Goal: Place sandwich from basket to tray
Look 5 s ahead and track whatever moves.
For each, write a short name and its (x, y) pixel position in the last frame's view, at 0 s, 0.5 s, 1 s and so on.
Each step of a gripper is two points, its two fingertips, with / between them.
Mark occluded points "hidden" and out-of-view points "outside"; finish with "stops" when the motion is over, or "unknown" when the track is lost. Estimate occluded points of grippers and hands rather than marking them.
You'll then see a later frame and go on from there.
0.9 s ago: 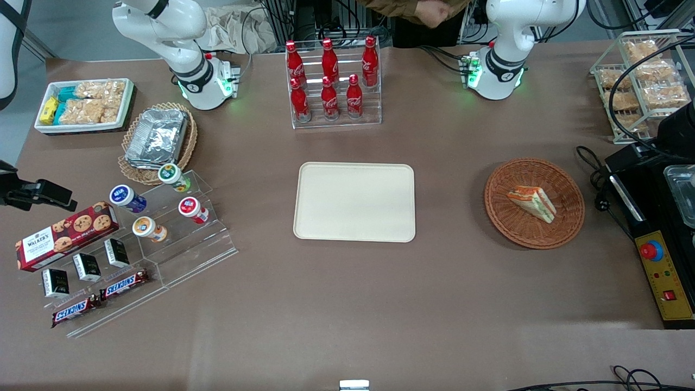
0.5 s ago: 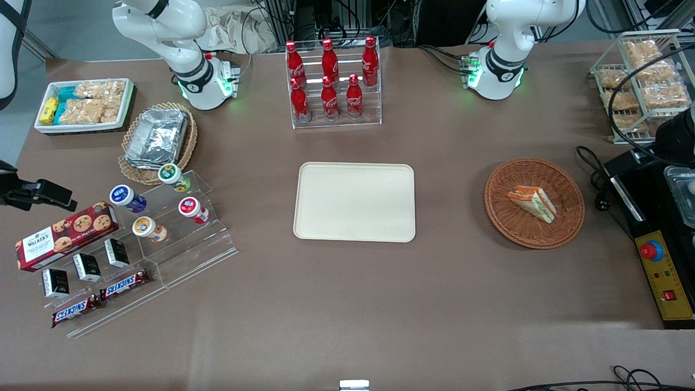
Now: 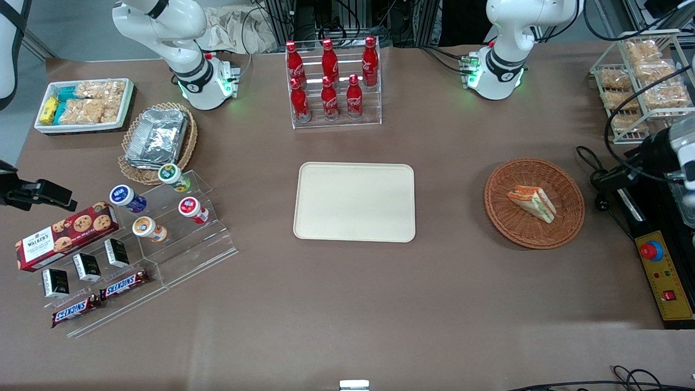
wrapped triangular sandwich: (532, 202) (532, 202) (532, 202) (532, 202) (532, 202) (543, 196) (565, 184) (558, 178) (488, 184) (417, 190) (406, 202)
gripper: (599, 185)/(625, 160) (567, 207)/(586, 181) (550, 210)/(563, 184) (537, 212)/(546, 188) (526, 210)/(534, 192) (530, 206)/(535, 198) (569, 186)/(574, 181) (552, 163)/(560, 159) (465, 161)/(473, 159) (407, 173)/(415, 172) (399, 189)/(406, 189)

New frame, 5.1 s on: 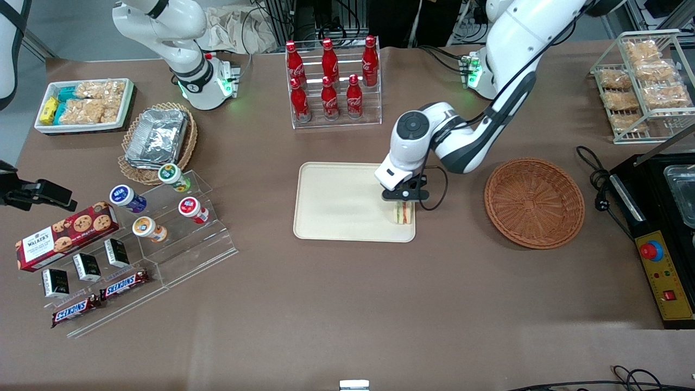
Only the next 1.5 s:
gripper: (397, 192)/(403, 192) (388, 196)/(405, 196) (381, 204)/(411, 201) (429, 192)/(462, 177)

